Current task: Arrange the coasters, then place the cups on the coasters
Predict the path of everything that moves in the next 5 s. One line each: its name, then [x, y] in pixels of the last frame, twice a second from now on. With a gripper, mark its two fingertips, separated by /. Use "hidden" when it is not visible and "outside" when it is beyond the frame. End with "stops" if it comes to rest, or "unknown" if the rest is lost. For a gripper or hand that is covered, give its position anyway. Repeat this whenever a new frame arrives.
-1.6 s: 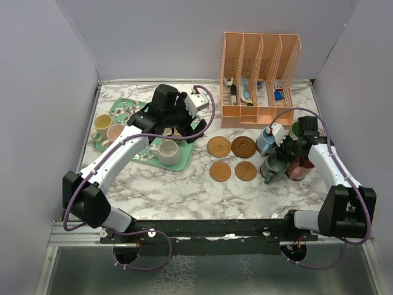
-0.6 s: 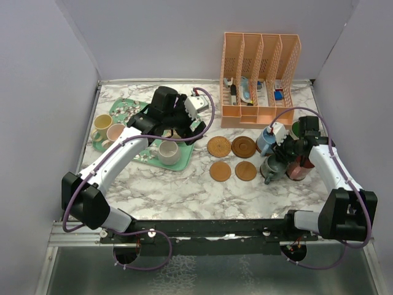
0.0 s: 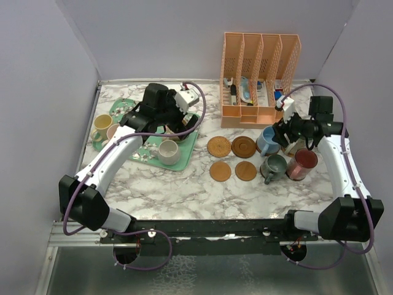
yellow mug: [102, 127] [102, 127] [102, 127] [102, 127] [102, 127] [103, 126] [104, 118] [106, 106] [129, 98] [180, 100] [216, 103]
robot's left gripper: [180, 112]/[194, 129] [143, 102]/[163, 112] [84, 100]/[107, 104] [81, 110]/[99, 116] [89, 115]/[101, 120] [101, 117]/[106, 120] [100, 118]/[102, 119] [97, 105]/[98, 107] [123, 86]/[124, 88] [177, 87]/[178, 89] [210, 100]/[212, 101]
robot's right gripper: [273, 138]/[282, 128] [260, 132]/[269, 122] [257, 136]/[265, 126] [255, 137]/[263, 126] [251, 141]/[259, 130] [250, 143]/[258, 132] [250, 143]/[258, 132] [250, 143]/[258, 132] [250, 137]/[259, 126] [234, 113]/[244, 102] [224, 101]/[234, 93]

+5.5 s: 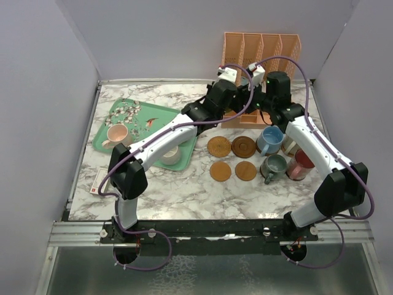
yellow mug: [232, 107] [234, 108] [237, 117] [240, 127] [243, 135] [245, 139] stops
robot's left gripper: [213, 99]/[215, 99] [217, 100]/[219, 101] [226, 103]/[232, 106] [235, 109]/[243, 117] [214, 112]/[223, 123] [208, 107]/[217, 120] [206, 108]/[216, 121] [204, 106]/[217, 124] stops
robot's right gripper: [229, 104]/[237, 100] [234, 102]/[238, 100] [241, 108]/[243, 107] [248, 119]/[249, 119] [252, 129]/[254, 129] [256, 137]/[257, 137] [255, 131]/[256, 131] [256, 133]/[257, 133] stops

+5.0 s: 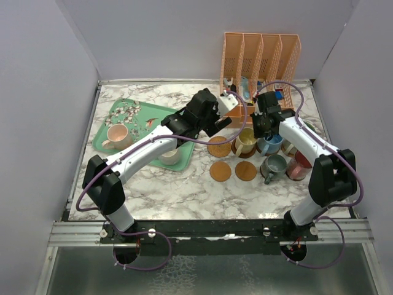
robot's left gripper: [201, 104]/[215, 123] [200, 104]/[215, 123] [200, 104]/[215, 123] [199, 103]/[214, 122] [199, 103]/[214, 122] [198, 103]/[213, 122] [197, 103]/[212, 122] [184, 96]/[201, 113] [139, 93]/[160, 104] [96, 107]/[117, 117] [100, 120]/[112, 128]
robot's right gripper: [256, 136]/[257, 136] [255, 136]/[257, 136] [255, 137]/[257, 136] [254, 135]/[255, 135] [253, 135]/[256, 135] [253, 135]/[256, 134] [251, 134]/[258, 132] [251, 123]/[264, 120] [245, 121]/[257, 113] [240, 133]/[250, 122] [239, 135]/[248, 124]

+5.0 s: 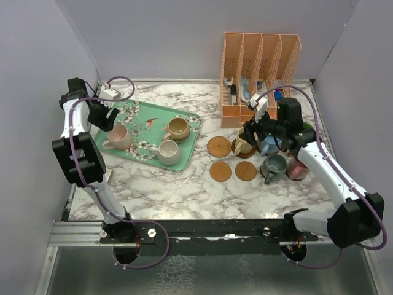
pale pink mug: [119, 136] [119, 136] [119, 133] [138, 122] [181, 126] [222, 148] [247, 164] [251, 162] [250, 164] stops
robot's left gripper: [101, 120]/[112, 128] [113, 126]/[118, 130] [118, 127]/[118, 128] [126, 107]/[127, 109] [178, 112]/[179, 113] [223, 139]/[223, 140] [241, 153]/[242, 154] [243, 152]/[244, 153] [242, 153]/[244, 154] [241, 156]/[243, 157] [241, 158]/[243, 158]
robot's right gripper: [239, 135]/[248, 124] [239, 136]/[248, 125] [239, 136]/[248, 125] [241, 133]/[252, 122] [258, 124]/[272, 117] [275, 121]/[291, 117] stops

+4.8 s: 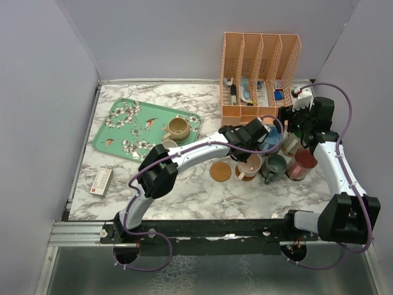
robot's left gripper: [242, 157]/[243, 158] [241, 158]/[242, 159] [241, 158]/[242, 159] [241, 159]/[242, 160] [241, 159]/[242, 160] [241, 158]/[243, 160] [240, 158]/[244, 161] [241, 150]/[248, 156] [233, 131]/[243, 144] [183, 108]/[197, 122] [167, 110]/[178, 121]

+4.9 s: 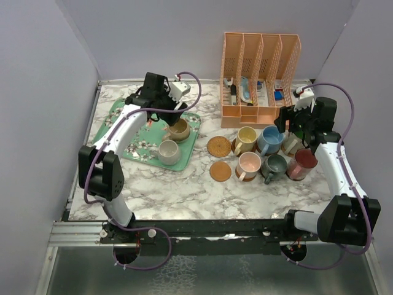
round tan mug: [177, 130] [177, 130] [177, 130] [175, 125] [178, 117] [207, 130] [212, 135] [217, 139] [218, 140] stops
robot's left gripper: [167, 108]/[179, 120] [170, 117]/[177, 124] [172, 120]/[174, 123] [171, 116]/[171, 117] [174, 109]/[174, 109] [201, 118]/[201, 119] [208, 128]/[209, 129] [209, 130]/[210, 131] [212, 133]/[213, 134] stops

